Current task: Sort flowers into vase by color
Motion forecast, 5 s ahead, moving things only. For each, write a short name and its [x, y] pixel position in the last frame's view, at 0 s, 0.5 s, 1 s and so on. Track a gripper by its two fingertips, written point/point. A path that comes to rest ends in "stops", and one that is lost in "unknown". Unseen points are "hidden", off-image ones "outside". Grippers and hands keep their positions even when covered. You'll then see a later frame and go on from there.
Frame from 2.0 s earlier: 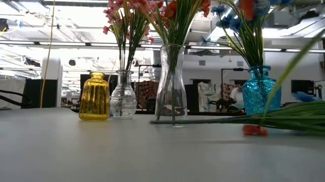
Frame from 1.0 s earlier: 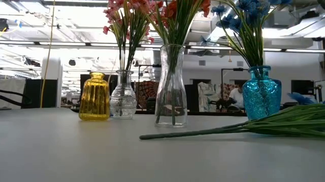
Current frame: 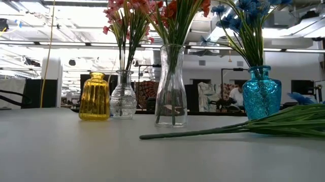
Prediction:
orange flower bunch: hidden hidden hidden hidden [157, 7] [164, 11] [164, 17] [167, 22] [169, 26] [170, 31] [171, 34]

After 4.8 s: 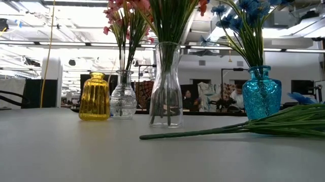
blue flower bunch: [283, 122] [283, 122] [283, 122] [283, 122] [283, 122] [282, 123] [281, 124] [276, 112] [265, 60] [264, 16] [261, 16]
robot's right gripper: outside outside outside [283, 35]/[257, 51] [281, 99]/[259, 96] [298, 115]/[276, 109] [301, 139]/[281, 129] [290, 123]/[288, 122] [283, 69]/[279, 72] [234, 1]/[232, 9] outside

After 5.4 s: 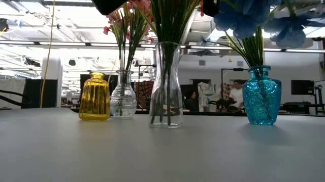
blue flower bunch: [259, 16] [257, 19] [249, 22] [241, 23] hidden hidden hidden hidden hidden hidden hidden

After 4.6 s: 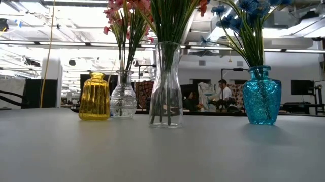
blue flower bunch: hidden hidden hidden hidden [272, 21] [271, 21] [272, 21] [270, 22] [269, 23] [267, 26] [267, 29]
robot's right gripper: outside outside outside outside outside outside outside outside outside [267, 16]/[266, 16] [265, 27]/[264, 27]

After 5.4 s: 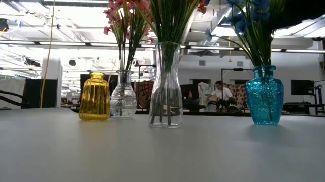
robot's left gripper: outside outside outside outside outside outside [99, 4]/[99, 4] [87, 14]/[87, 13] stops
robot's right gripper: [267, 26]/[263, 29] [278, 11]/[267, 19] outside/[278, 5] outside outside outside outside outside outside outside outside

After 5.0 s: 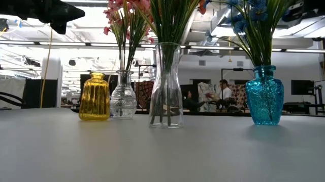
robot's left gripper: [84, 14]/[84, 14] [84, 16]/[84, 16] [84, 19]/[84, 19] [86, 28]/[86, 28] [85, 34]/[85, 34] [83, 39]/[83, 39] [79, 37]/[78, 37] stops
robot's right gripper: outside [287, 14]/[286, 15] [277, 37]/[276, 37] [272, 38]/[271, 38] [269, 39]/[268, 39] stops

